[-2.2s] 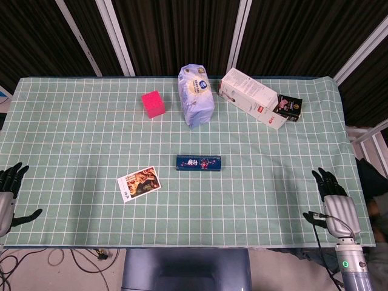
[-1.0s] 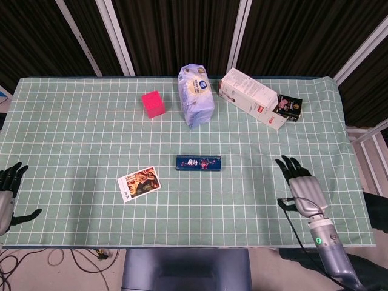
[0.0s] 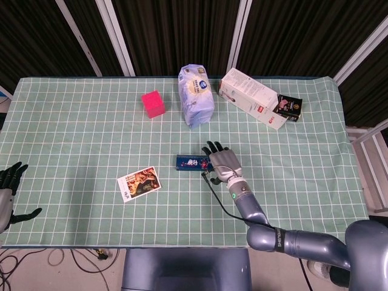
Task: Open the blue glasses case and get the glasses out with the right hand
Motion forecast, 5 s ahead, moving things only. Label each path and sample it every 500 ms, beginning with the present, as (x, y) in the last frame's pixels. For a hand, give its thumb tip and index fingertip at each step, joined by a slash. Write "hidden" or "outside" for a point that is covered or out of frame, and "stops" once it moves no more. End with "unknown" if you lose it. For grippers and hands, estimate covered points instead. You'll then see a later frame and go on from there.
blue glasses case: (199, 162) (199, 163) (198, 163) (198, 163) (198, 163) (198, 163) (198, 164) (198, 161) (198, 156) stops
right robot hand: (211, 178)/(202, 148) (203, 175)/(197, 151) (201, 173)/(195, 153) (199, 171)/(193, 151) (198, 171)/(193, 152) (200, 171)/(195, 153) (201, 170)/(195, 152) (201, 159)/(197, 140) (198, 156)/(193, 132) (204, 176)/(198, 153) (197, 183)/(191, 161)

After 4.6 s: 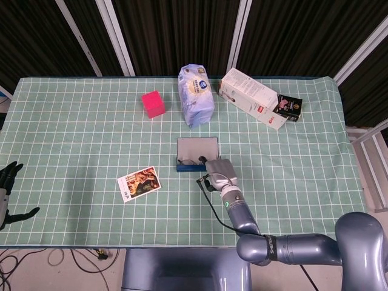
blue glasses case: (198, 155) (197, 154) (197, 153) (193, 158) (192, 172) (197, 187) (218, 196) (230, 193) (235, 189) stops
thin-framed glasses: (196, 162) (195, 162) (194, 162) (191, 168) (197, 178) (208, 188) (227, 189) (235, 183) (236, 178) stops
right robot hand: (206, 181)/(200, 158) (195, 183)/(188, 161) (191, 182)/(186, 160) (188, 188)/(182, 169) (197, 198)/(193, 181) (214, 207)/(210, 191) (244, 211)/(238, 194) (256, 202)/(250, 187) (253, 195)/(249, 177) (241, 190)/(237, 169) (242, 176)/(239, 161)

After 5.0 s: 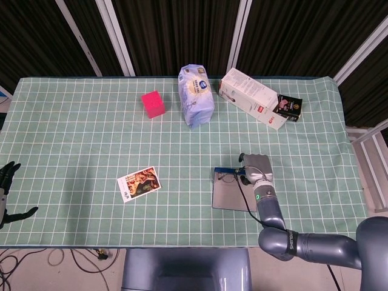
blue glasses case: (235, 189) (235, 189) (235, 189) (236, 189) (235, 187) (224, 180) (221, 178) (219, 173) (218, 169) stops
thin-framed glasses: (236, 178) (236, 178) (236, 178) (236, 178) (235, 176) (226, 169) (222, 167) (221, 164) (220, 162) (224, 179) (231, 202)
right robot hand: (242, 176)/(239, 161) (241, 174)/(239, 165) (240, 174)/(239, 166) (240, 174)/(238, 166) (238, 172)/(236, 164) (229, 167)/(226, 158) (225, 167)/(222, 156) (224, 162)/(222, 151) (223, 158)/(221, 147) stops

